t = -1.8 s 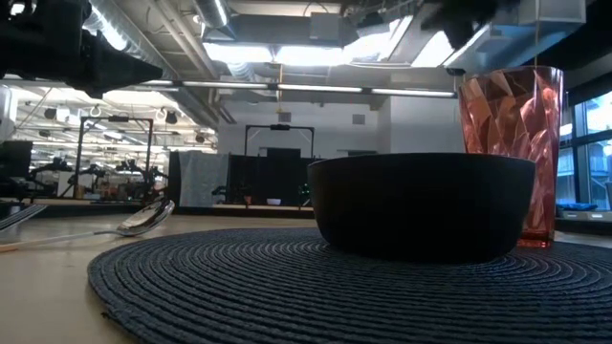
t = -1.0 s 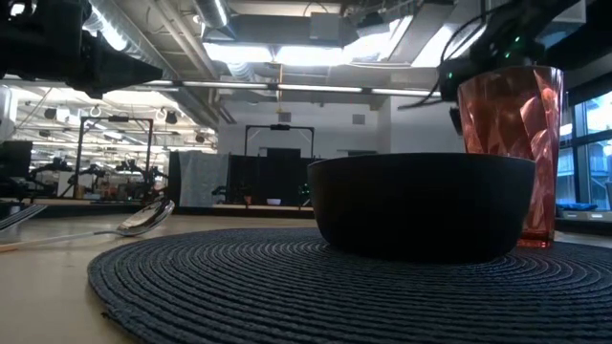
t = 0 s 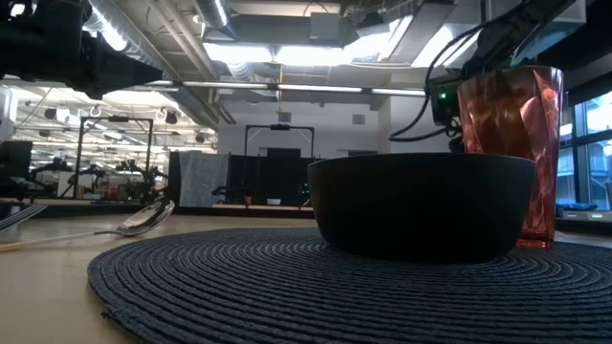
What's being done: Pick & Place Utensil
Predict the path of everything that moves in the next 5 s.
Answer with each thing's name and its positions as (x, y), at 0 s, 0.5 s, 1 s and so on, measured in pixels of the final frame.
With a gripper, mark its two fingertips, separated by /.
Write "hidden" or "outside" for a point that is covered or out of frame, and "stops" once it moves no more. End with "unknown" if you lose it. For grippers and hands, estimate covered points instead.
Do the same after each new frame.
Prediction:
pink straw: hidden hidden hidden hidden (411, 153) (411, 94) (410, 34) (424, 12) (461, 24) (479, 69) (493, 78)
robot's left gripper: (161, 75)/(161, 75) (161, 75)/(161, 75) (161, 75)/(161, 75) (161, 75)/(161, 75) (161, 75)/(161, 75) (161, 75)/(161, 75) (161, 77)/(161, 77) (161, 78)/(161, 77) (161, 78)/(161, 77) (161, 80)/(161, 80) (160, 91)/(160, 91)
robot's right gripper: (512, 212)/(506, 212) (486, 229)/(481, 227) (496, 247)/(492, 244) (474, 227)/(474, 226) (448, 150)/(448, 150) (444, 71)/(444, 71) (433, 14)/(433, 14) outside (471, 16)/(471, 16) (482, 41)/(482, 41) (484, 34)/(484, 34)

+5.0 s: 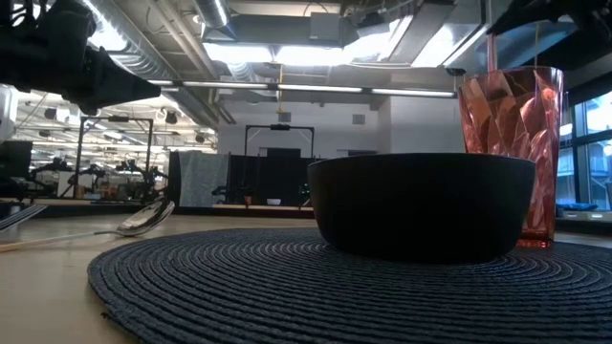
pink straw: (493, 78) (505, 89) (503, 122) (506, 132) stops
robot's right gripper: (484, 34)/(484, 34) (484, 37)/(480, 33) (487, 37)/(479, 25) outside outside (363, 23)/(363, 23) (363, 64)/(363, 64) (431, 24)/(431, 24) (481, 10)/(481, 10) (486, 48)/(486, 48) (503, 36)/(503, 36)

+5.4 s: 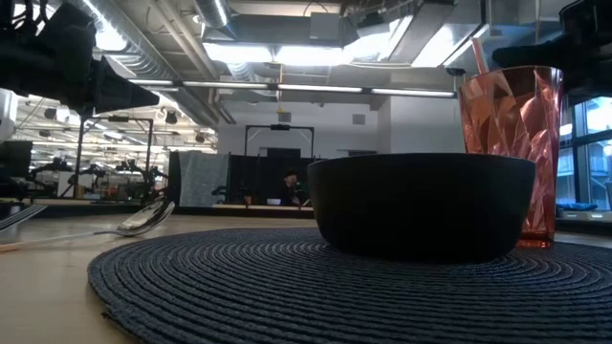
robot's left gripper: (158, 100)/(158, 99) (158, 101)/(158, 101) (159, 100)/(159, 100) (159, 85)/(159, 85) (177, 18)/(177, 18) (140, 142)/(140, 142) (125, 194)/(129, 195) (95, 217)/(106, 222) (80, 249)/(89, 256) (80, 254)/(83, 259) (83, 257)/(83, 257)
robot's right gripper: (489, 57)/(489, 57) (472, 90)/(472, 90) stops

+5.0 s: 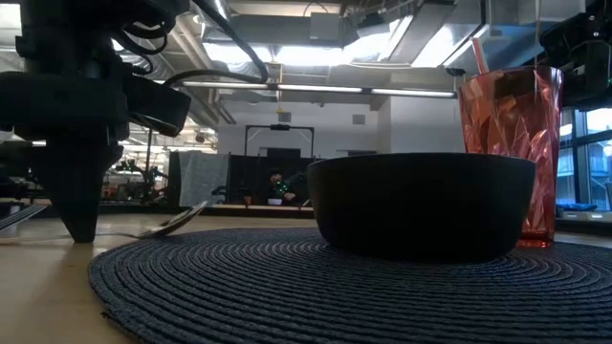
metal spoon with orange handle: (92, 233) (115, 204) (193, 122) (316, 32) (345, 72) (375, 113) (390, 142) hidden hidden (394, 189) (394, 189)
robot's left gripper: (83, 257)/(83, 257) (126, 204)/(126, 204) (208, 126)/(208, 126) (316, 40)/(316, 40) (366, 112)/(365, 112) (376, 126)/(375, 126) (377, 124)/(377, 124) (376, 143)/(375, 143) (373, 158)/(372, 158) (376, 153)/(362, 160) (330, 47)/(322, 55)

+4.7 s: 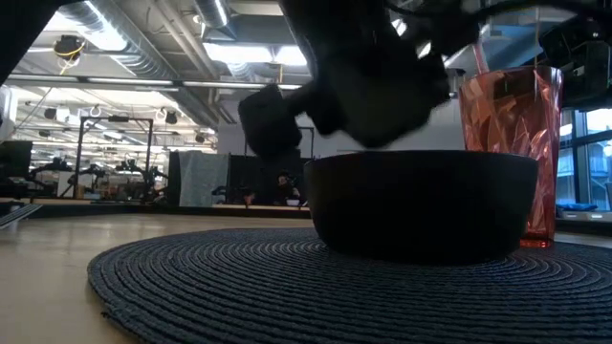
robot's left gripper: (378, 126)/(363, 134) (277, 28)/(275, 29) (214, 87)/(214, 87) (200, 80)/(200, 80) (182, 28)/(182, 28) (176, 56)/(176, 56) (174, 55)/(174, 55) (177, 61)/(177, 61) (154, 60)/(154, 60) outside outside

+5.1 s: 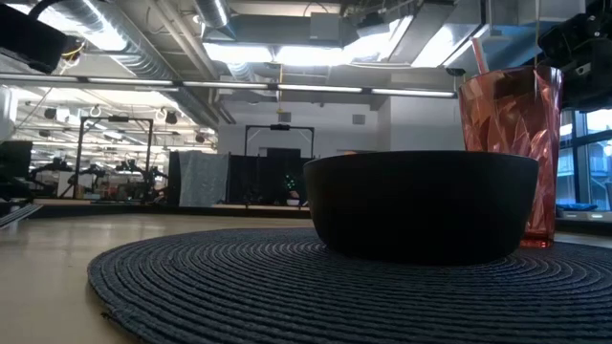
metal fork with red handle: (10, 220) (10, 220) (10, 220) (13, 216) (52, 190) (143, 130) (270, 137) (349, 159) (393, 159) (392, 170) (363, 184)
robot's left gripper: outside outside outside outside outside (111, 129)/(109, 130) (308, 121)/(307, 122) (338, 164)/(337, 166) (394, 155)/(392, 157) (388, 163)/(388, 165) (387, 165)/(385, 170)

